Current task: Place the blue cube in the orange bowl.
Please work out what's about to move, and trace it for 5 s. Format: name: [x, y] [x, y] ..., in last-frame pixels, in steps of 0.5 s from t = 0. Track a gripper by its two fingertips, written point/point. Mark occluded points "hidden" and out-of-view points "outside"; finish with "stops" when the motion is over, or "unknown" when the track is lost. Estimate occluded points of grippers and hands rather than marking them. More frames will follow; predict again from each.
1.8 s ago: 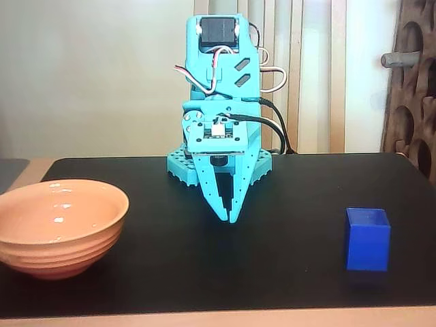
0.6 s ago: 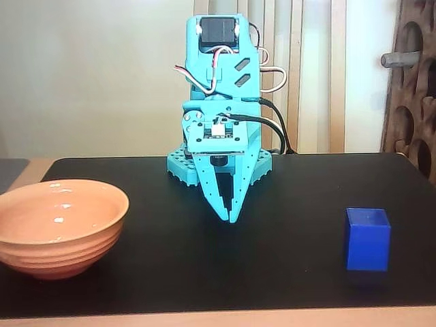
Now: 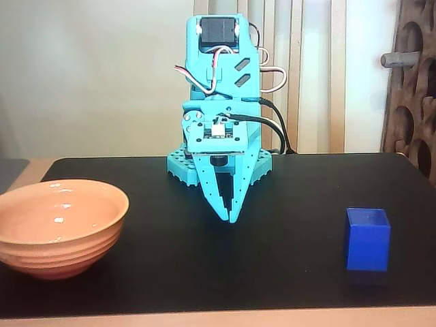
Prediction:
gripper: [228, 223]/[228, 223] [228, 223]/[228, 223] [229, 225]/[209, 225] [229, 222]/[154, 222] [229, 220]/[147, 220] [229, 220]/[147, 220] [229, 218]/[146, 218] [235, 181]/[147, 183] [273, 154]/[179, 164] [324, 149]/[227, 166] [376, 166]/[278, 187]

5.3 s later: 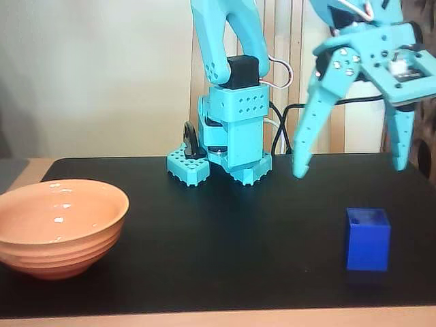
blue cube: [367, 239] [367, 239] [367, 239] [367, 239] [367, 239] [364, 238] [362, 239] [353, 239] [345, 240] stops
gripper: [398, 172]/[305, 195] [434, 189]/[341, 217] [421, 209]/[328, 231] [413, 230]/[322, 253] [384, 239]/[297, 256] [378, 237]/[293, 254] [382, 246]/[295, 263] [372, 252]/[284, 267] [367, 259]/[306, 268] [369, 259]/[331, 265] [369, 259]/[332, 265]

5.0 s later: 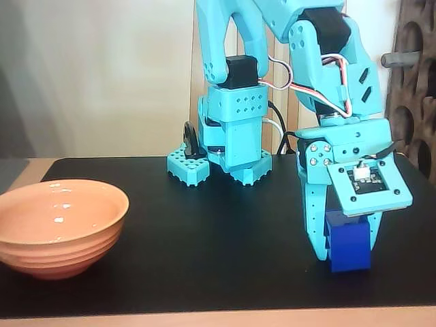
blue cube: [347, 240] [350, 240] [352, 215] [354, 191] [309, 156] [195, 132] [93, 99] [35, 74] [29, 50] [55, 69] [63, 105]
gripper: [369, 259]/[332, 265] [372, 257]/[334, 263] [384, 235]/[344, 245] [382, 211]/[339, 223] [363, 179]/[313, 193] [223, 175]/[171, 183] [102, 117]/[55, 123] [28, 94]/outside [40, 77]/[11, 77] [68, 99]/[39, 97] [75, 134]/[48, 129]

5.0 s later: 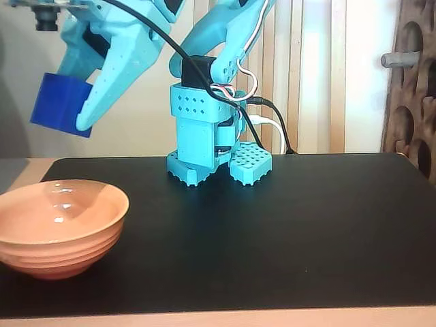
blue cube: [63, 105] [54, 131] [45, 156] [37, 182] [31, 193] [37, 204] [43, 208] [52, 213] [61, 218] [64, 220] [64, 220]
gripper: [75, 134]/[48, 129] [63, 165]/[38, 159] [64, 199]/[39, 191] [47, 209]/[25, 200] [41, 221]/[18, 211] [50, 234]/[26, 224] [56, 237]/[29, 226] [56, 237]/[22, 223] [57, 234]/[9, 215] [53, 223]/outside [42, 172]/outside

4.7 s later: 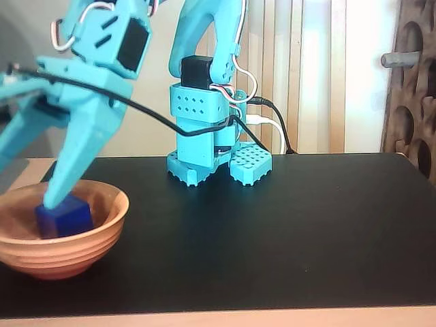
gripper: [45, 205]/outside [58, 153]/outside [121, 121]/[37, 115] [205, 129]/[106, 131] [255, 162]/[159, 169] [257, 194]/[167, 201] [255, 216]/[175, 223] [247, 221]/[174, 226] [246, 224]/[190, 227] [246, 223]/[238, 223] [246, 222]/[245, 222]

